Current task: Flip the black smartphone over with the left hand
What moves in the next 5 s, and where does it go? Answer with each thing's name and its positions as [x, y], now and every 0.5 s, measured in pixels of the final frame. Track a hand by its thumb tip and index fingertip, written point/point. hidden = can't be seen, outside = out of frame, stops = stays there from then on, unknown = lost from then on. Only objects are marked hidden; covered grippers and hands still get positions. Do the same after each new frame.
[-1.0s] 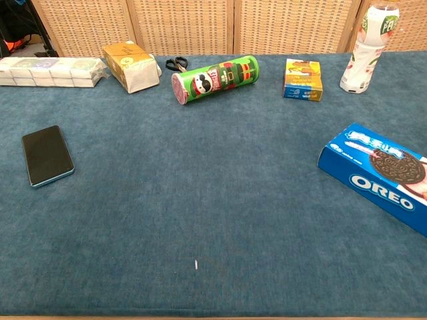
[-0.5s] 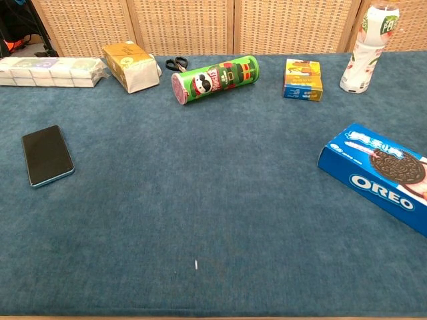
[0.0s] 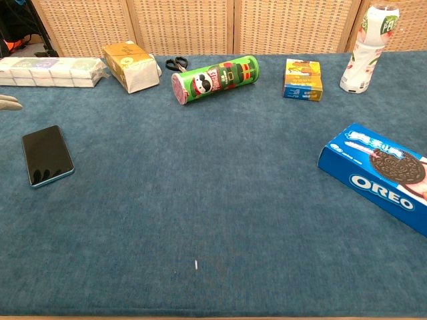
black smartphone with blue back: [48, 155] [48, 155] [48, 155] [48, 155] [48, 155] [50, 153] [53, 149] [56, 145] [66, 138] [85, 134] [95, 134]
left robot hand: [0, 162]/[22, 107] [8, 169]/[41, 117] [22, 171]/[56, 122] [26, 169]/[60, 122] [27, 165]/[61, 118] [30, 165]/[65, 122] [34, 161]/[64, 134] [35, 154]/[58, 138] [46, 127]/[65, 130] [76, 123]/[99, 104] [69, 124]/[94, 58]

